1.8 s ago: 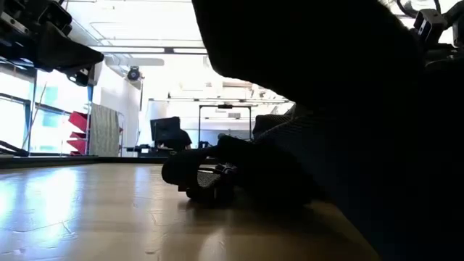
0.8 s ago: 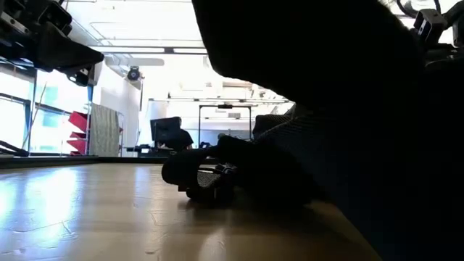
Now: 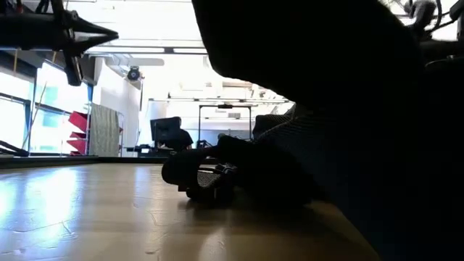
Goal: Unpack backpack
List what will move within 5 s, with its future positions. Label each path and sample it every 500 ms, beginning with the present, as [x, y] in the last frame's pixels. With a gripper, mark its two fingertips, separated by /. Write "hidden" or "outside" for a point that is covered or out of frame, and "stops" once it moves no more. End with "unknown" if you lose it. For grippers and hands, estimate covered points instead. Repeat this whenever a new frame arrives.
black backpack: [355, 130] [355, 130] [355, 130] [355, 130] [355, 130] [353, 129] [351, 128] [337, 133] [328, 124] [272, 100] [227, 81]
robot's left gripper: [120, 35]/[120, 35] [122, 44]/[122, 44] [122, 47]/[122, 47] [120, 42]/[120, 42] [120, 44]/[120, 43] [121, 45]/[120, 40] [121, 47]/[120, 41] [120, 31]/[120, 28] outside outside outside
robot's right gripper: [356, 48]/[352, 69] outside outside outside outside outside outside outside outside outside outside

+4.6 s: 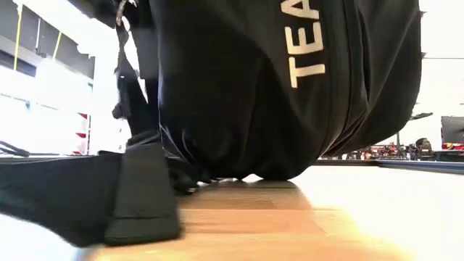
black backpack: [258, 94] [220, 78] [199, 90] [179, 101] [176, 111] [210, 113] [216, 114] stops
robot's left gripper: outside outside [97, 3]/[97, 3] [74, 34]/[74, 34] [154, 92]/[154, 92] [172, 40]/[172, 40] [184, 26]/[184, 23] [214, 89]/[219, 80] [228, 120]/[233, 111] [230, 118]/[233, 111] [234, 114]/[237, 108]
robot's right gripper: outside outside [226, 81]/[228, 84] [227, 137]/[230, 138] [234, 104]/[241, 107] [238, 65]/[242, 74] [250, 73]/[252, 79] [248, 64]/[247, 70] [246, 67]/[246, 70] [238, 63]/[240, 66] [263, 81]/[263, 83]

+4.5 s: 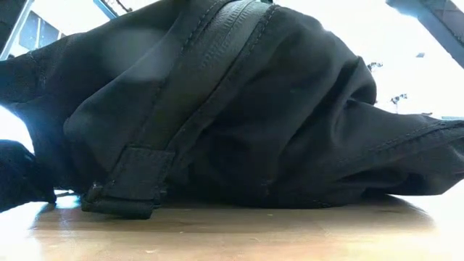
black backpack: [216, 114] [217, 112] [217, 111] [217, 110] [218, 110] [218, 110] [215, 116] [211, 127] stops
robot's left gripper: [230, 119]/[232, 112] [234, 114]/[237, 108] [238, 124]/[241, 118] [243, 129]/[243, 129] [243, 105]/[243, 105] [244, 103]/[244, 103] [241, 106]/[241, 106] [226, 115]/[226, 115] [229, 85]/[229, 85] [228, 77]/[228, 77] [228, 78]/[228, 78]
robot's right gripper: [238, 62]/[240, 65] [262, 80]/[262, 82] [251, 88]/[252, 91] [250, 102]/[253, 106] [241, 103]/[243, 108] [241, 113]/[244, 115] [241, 106]/[241, 106] [232, 89]/[232, 89] [220, 76]/[222, 79] [211, 70]/[216, 71] [213, 82]/[219, 83]

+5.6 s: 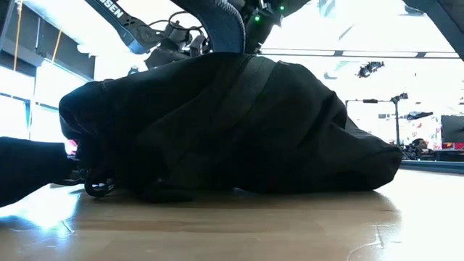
black backpack: [213, 129] [198, 130] [183, 131] [168, 133] [159, 127] [151, 124] [152, 129] [152, 129] [152, 130] [146, 133] [146, 133]
robot's left gripper: [229, 79]/[229, 79] [226, 88]/[226, 88] [214, 102]/[214, 102] [204, 116]/[204, 116] [201, 119]/[201, 119] [193, 92]/[194, 91] [179, 65]/[176, 58] [179, 130]/[185, 126] [177, 140]/[178, 140] [151, 111]/[151, 111] [150, 111]/[150, 111]
robot's right gripper: [217, 100]/[217, 100] [217, 66]/[217, 66] [213, 78]/[213, 78] [181, 50]/[181, 50] [162, 16]/[163, 16] outside [243, 56]/[252, 74] [218, 138]/[233, 146] [243, 133]/[244, 133] [223, 106]/[223, 106] [186, 122]/[199, 128]

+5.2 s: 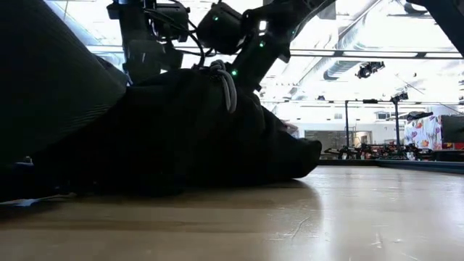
black backpack: [146, 133] [147, 134] [153, 136] [164, 140] [171, 139] [173, 138] [173, 138] [176, 141] [189, 140] [209, 136] [216, 137]
robot's left gripper: [150, 111]/[150, 111] [150, 111]/[150, 111] [124, 132]/[124, 132] [114, 138]/[114, 138] [125, 100]/[125, 98] [101, 28]/[99, 16] [108, 13]/outside [127, 103]/[124, 88] [133, 169]/[133, 161] [58, 200]/[58, 200] [61, 102]/[61, 102]
robot's right gripper: [188, 143]/[205, 148] [205, 145]/[206, 145] [284, 122]/[284, 122] [331, 146]/[331, 146] [317, 138]/[322, 140] [277, 46]/[277, 67] [251, 54]/[246, 88] [241, 97]/[245, 124] [231, 93]/[233, 119] [243, 86]/[244, 89] [282, 99]/[283, 100]

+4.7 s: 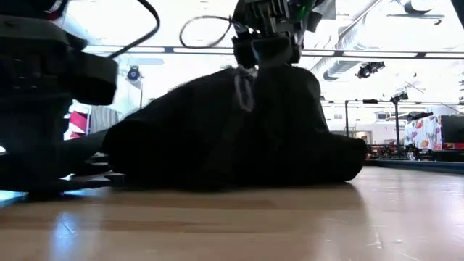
black backpack: [218, 135] [215, 138] [202, 140] [164, 141] [112, 144] stops
small black pocket tool: hidden hidden [281, 76] [292, 91] [312, 125] [302, 137] [293, 150] [286, 160] stops
robot's left gripper: [29, 205]/[29, 205] [142, 91]/[142, 91] [180, 148]/[180, 148] [92, 165]/[92, 165] [2, 164]/[2, 164] outside [16, 114]/[17, 113] [39, 100]/[40, 99] [48, 93]/[50, 92] [127, 90]/[128, 88] [88, 135]/[89, 135]
robot's right gripper: [261, 92]/[262, 94] [293, 101]/[294, 102] [289, 69]/[290, 71] [314, 85]/[315, 86] [316, 123]/[317, 124] [300, 151]/[302, 153] [290, 152]/[296, 159] [293, 153]/[306, 166] [285, 106]/[293, 117] [206, 55]/[207, 68] [179, 136]/[180, 145]

